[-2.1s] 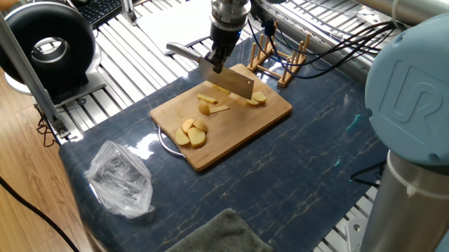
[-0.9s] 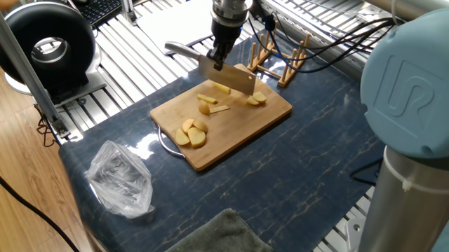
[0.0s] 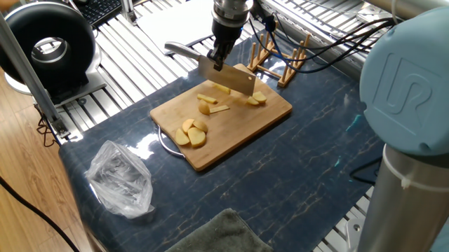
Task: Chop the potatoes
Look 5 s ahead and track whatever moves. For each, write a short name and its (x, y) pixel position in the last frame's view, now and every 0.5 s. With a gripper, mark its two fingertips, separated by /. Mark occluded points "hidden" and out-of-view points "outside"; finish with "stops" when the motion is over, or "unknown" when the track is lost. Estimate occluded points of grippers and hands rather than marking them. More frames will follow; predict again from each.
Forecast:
steel cleaver: (215, 69) (214, 71) (213, 72) (218, 64) (213, 63) (209, 63) (205, 62) (202, 69) (202, 75) stops
long potato strip: (222, 88) (222, 88) (222, 88) (227, 79) (222, 79) (218, 78) (214, 78) (210, 85) (208, 92) (209, 97) (209, 95)
small potato wedge: (253, 102) (253, 102) (253, 102) (260, 90) (255, 90) (250, 90) (246, 90) (241, 99) (239, 106) stops
gripper: (217, 69)/(217, 69) (216, 71)/(216, 71) (215, 73)/(215, 72) (220, 62)/(221, 62) (217, 60)/(218, 60) (209, 63)/(209, 63) (206, 64)/(206, 63) (201, 70)/(201, 70) (202, 75)/(202, 75) (204, 79)/(205, 78) (206, 82)/(206, 82)

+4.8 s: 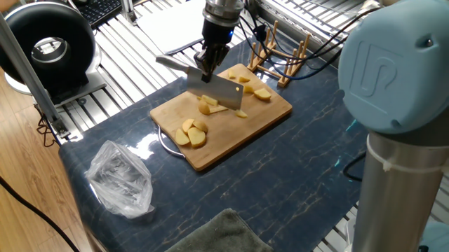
steel cleaver: (204, 83) (202, 70) (199, 58) (198, 52) (200, 51) (201, 49) (187, 62) (171, 74) (175, 71) (181, 67) (183, 68)
long potato strip: (210, 100) (209, 87) (208, 74) (208, 68) (209, 66) (209, 64) (194, 84) (189, 86) stops
small potato wedge: (241, 114) (240, 100) (239, 86) (237, 81) (235, 82) stops
gripper: (205, 81)/(205, 81) (210, 76)/(211, 76) (205, 59)/(205, 59) (196, 47)/(196, 46) (199, 45)/(199, 45) (202, 50)/(202, 49) (190, 61)/(190, 61) (172, 72)/(172, 72) (175, 71)/(176, 71) (182, 67)/(182, 67) (186, 67)/(186, 67)

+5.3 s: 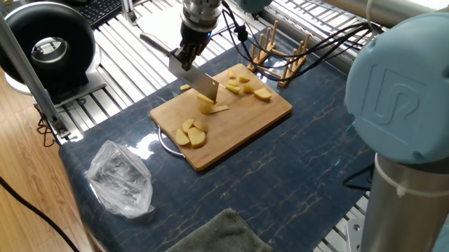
steel cleaver: (184, 69) (182, 69) (180, 69) (178, 69) (180, 67) (181, 66) (182, 67) (184, 67) (187, 67) (192, 67) (196, 67)
gripper: (185, 69)/(185, 69) (181, 71)/(181, 71) (179, 72)/(179, 72) (179, 70)/(179, 70) (181, 67)/(181, 67) (183, 66)/(183, 66) (182, 67)/(183, 67) (185, 67)/(186, 67) (188, 67)/(188, 67) (191, 67)/(191, 67) (199, 66)/(199, 66)

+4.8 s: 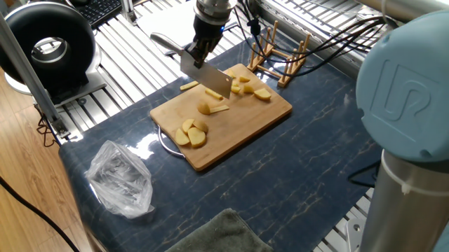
steel cleaver: (196, 67) (199, 68) (202, 71) (206, 73) (206, 73) (205, 74) (203, 75) (212, 69) (213, 63) (204, 67) (197, 71)
gripper: (197, 67)/(197, 67) (203, 67)/(203, 67) (206, 70)/(206, 69) (206, 72)/(206, 72) (206, 73)/(206, 73) (206, 74)/(206, 73) (205, 74)/(205, 74) (215, 65)/(216, 65) (212, 63)/(212, 63) (204, 69)/(204, 69) (198, 70)/(199, 70)

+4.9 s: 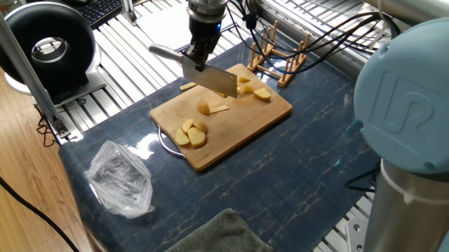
steel cleaver: (198, 71) (193, 74) (184, 79) (184, 79) (192, 74) (196, 74) (195, 76) stops
gripper: (199, 70)/(200, 70) (193, 73)/(193, 73) (186, 78)/(186, 78) (186, 78)/(187, 78) (193, 72)/(194, 72) (198, 74)/(198, 73) (195, 76)/(196, 76) stops

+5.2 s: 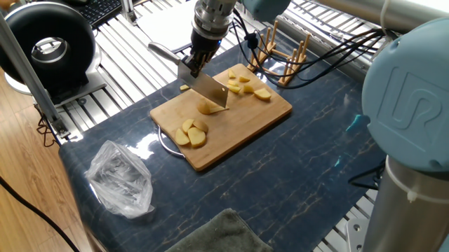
steel cleaver: (193, 76) (191, 75) (191, 75) (192, 75) (194, 73) (200, 68) (195, 72) (188, 78) (180, 83) (182, 82) (186, 78)
thin flat potato strip: (220, 109) (220, 109) (220, 109) (220, 108) (224, 105) (233, 98) (231, 105) (231, 112) stops
gripper: (194, 76)/(194, 76) (193, 76)/(193, 76) (192, 75)/(192, 75) (193, 74)/(193, 74) (196, 74)/(196, 73) (203, 67)/(203, 66) (197, 71)/(198, 71) (187, 79)/(187, 78) (180, 82)/(180, 82) (182, 82)/(182, 82) (187, 78)/(187, 78)

